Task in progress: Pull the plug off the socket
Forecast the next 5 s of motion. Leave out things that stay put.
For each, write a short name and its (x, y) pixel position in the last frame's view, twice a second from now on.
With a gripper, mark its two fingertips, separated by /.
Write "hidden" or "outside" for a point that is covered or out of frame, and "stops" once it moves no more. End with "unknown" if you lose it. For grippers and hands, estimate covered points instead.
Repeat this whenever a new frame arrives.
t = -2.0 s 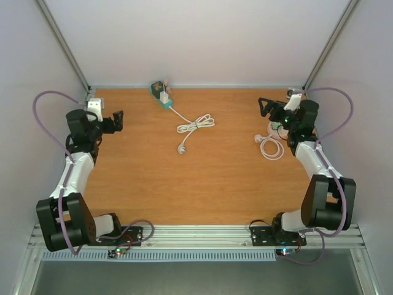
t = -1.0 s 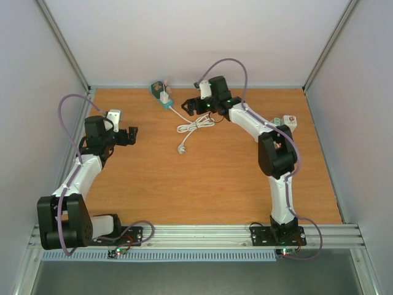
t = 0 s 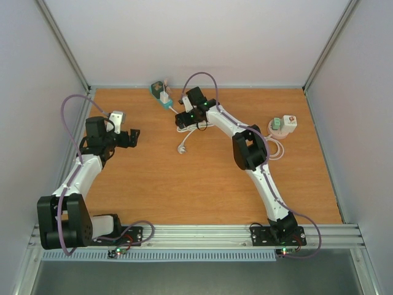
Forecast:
teal power strip: (161, 98) (162, 99) (168, 107) (176, 119) (185, 133) (187, 135) (186, 135) (186, 135) (185, 135) (177, 144) (172, 155)
white charger with cable: (164, 96) (165, 97) (170, 106) (179, 120) (189, 135) (191, 136) (191, 136) (190, 136) (189, 136) (184, 145) (179, 156)
dark green cube adapter: (158, 89) (159, 90) (164, 98) (173, 111) (182, 126) (184, 128) (183, 128) (182, 128) (182, 128) (175, 138) (170, 149)
robot's left gripper: (120, 127)/(140, 131) (120, 128)/(140, 132) (120, 128)/(140, 132) (120, 128)/(140, 132) (121, 128)/(141, 132) (122, 128)/(142, 132) (122, 128)/(142, 132) (122, 128)/(142, 132) (123, 127)/(142, 133) (128, 127)/(146, 137) (142, 136)/(156, 147)
robot's right gripper: (177, 125)/(188, 113) (177, 127)/(184, 119) (181, 138)/(188, 130) (192, 157)/(197, 148) (206, 173)/(211, 162) (206, 161)/(212, 148) (193, 149)/(200, 137) (189, 148)/(195, 136) (187, 143)/(192, 134) (182, 153)/(185, 143) (177, 167)/(180, 157)

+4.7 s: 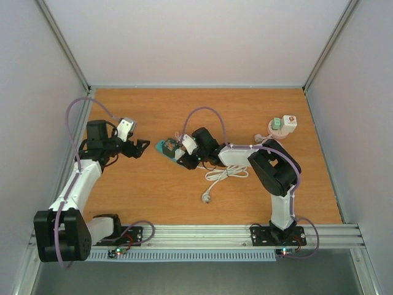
teal power strip: (172, 152) (172, 157) stops
white charger with cable: (179, 154) (179, 158) (179, 160) (179, 160) (179, 160) (180, 158) (180, 155) (193, 139) (206, 127) stops
dark green cube adapter: (170, 147) (170, 152) stops
robot's left gripper: (134, 133)/(150, 143) (149, 142)/(161, 152) (157, 146)/(168, 157) (159, 146)/(170, 155) (159, 145)/(170, 155) (160, 144)/(170, 154) (160, 144)/(170, 154) (158, 136)/(171, 148) (160, 115)/(174, 129) (190, 120)/(201, 139) (200, 120)/(209, 136)
robot's right gripper: (178, 162)/(181, 152) (178, 171)/(182, 157) (178, 167)/(181, 155) (178, 166)/(181, 155) (178, 165)/(179, 158) (177, 163)/(179, 158) (178, 158)/(180, 152) (193, 139)/(195, 134) (205, 126)/(208, 124) stops

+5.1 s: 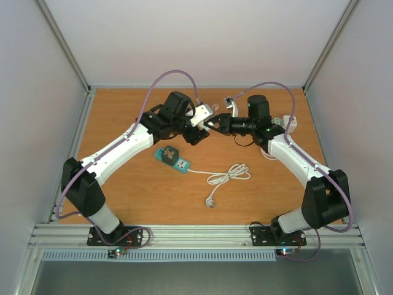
white charger with cable: (206, 125) (206, 124) (198, 118) (173, 103) hidden hidden hidden hidden hidden hidden (122, 114)
robot's left gripper: (200, 120)/(209, 135) (202, 121)/(209, 131) (198, 120)/(204, 128) (164, 103)/(172, 109) (131, 99)/(139, 102) (116, 111)/(124, 113) (118, 115)/(128, 119) (117, 117)/(132, 122) (130, 113)/(148, 122) (149, 132)/(166, 144) (161, 143)/(177, 156)
robot's right gripper: (204, 124)/(206, 122) (203, 124)/(206, 122) (202, 123)/(211, 117) (205, 119)/(218, 111) (208, 116)/(221, 105) (207, 126)/(217, 112) (205, 131)/(216, 118) (203, 138)/(214, 124) (192, 157)/(202, 140) (191, 163)/(200, 145) (192, 164)/(201, 147)

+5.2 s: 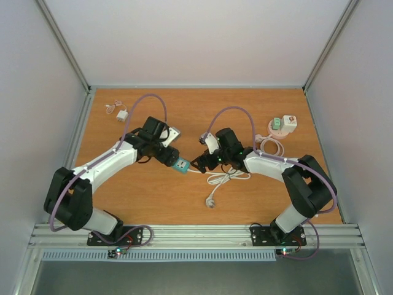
dark green cube adapter: (170, 155) (170, 156) (170, 157) (170, 158) (170, 158) (168, 157) (167, 153) (157, 146) (132, 141) (114, 146) (110, 146)
robot's left gripper: (163, 145)/(178, 158) (163, 148)/(176, 159) (166, 150)/(176, 160) (167, 153)/(176, 162) (167, 153)/(176, 163) (164, 152)/(174, 162) (164, 146)/(174, 155) (151, 141)/(162, 148) (123, 138)/(135, 140) (106, 146)/(117, 146) (105, 146)/(114, 145)
robot's right gripper: (193, 165)/(201, 148) (190, 168)/(199, 150) (185, 177)/(192, 158) (178, 180)/(185, 160) (177, 173)/(181, 162) (175, 172)/(178, 161) (174, 171)/(177, 161) stops

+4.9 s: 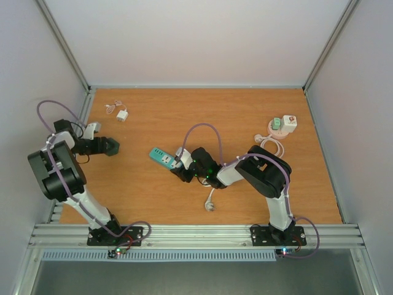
teal power strip: (166, 160) (166, 160) (166, 160) (165, 159) (165, 157) (168, 154) (191, 139) (213, 124) (222, 108) (227, 104) (227, 104)
dark green cube adapter: (111, 146) (109, 142) (104, 143) (101, 144) stops
robot's left gripper: (104, 146)/(114, 145) (103, 141)/(113, 139) (98, 142)/(113, 140) (91, 136)/(108, 136) (89, 135)/(107, 136) (86, 127)/(105, 129) (88, 125)/(107, 128) (92, 124)/(111, 128) (93, 123)/(112, 126) (95, 122)/(114, 126) (103, 122)/(122, 127)
robot's right gripper: (172, 171)/(175, 160) (172, 171)/(175, 160) (171, 171)/(175, 160) (171, 169)/(174, 158) (170, 168)/(176, 152) (175, 166)/(180, 153) (198, 148)/(203, 138) (219, 134)/(225, 126) (226, 118)/(233, 112) (229, 114)/(241, 106) (251, 108)/(261, 101)

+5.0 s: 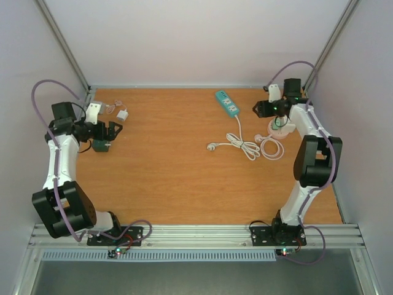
round pink socket with adapters: (282, 127) (282, 127) (282, 127) (280, 132) (278, 147) (271, 164) (253, 175) (225, 181) (209, 178) stops
robot's right gripper: (254, 109)/(264, 102) (265, 135)/(270, 131) (266, 151)/(270, 147) (275, 161)/(279, 157) (267, 179)/(270, 173) (247, 192)/(248, 185) (221, 195)/(221, 187) (186, 184)/(187, 177) (179, 163)/(182, 156) (202, 163)/(206, 155) (213, 172)/(217, 164)

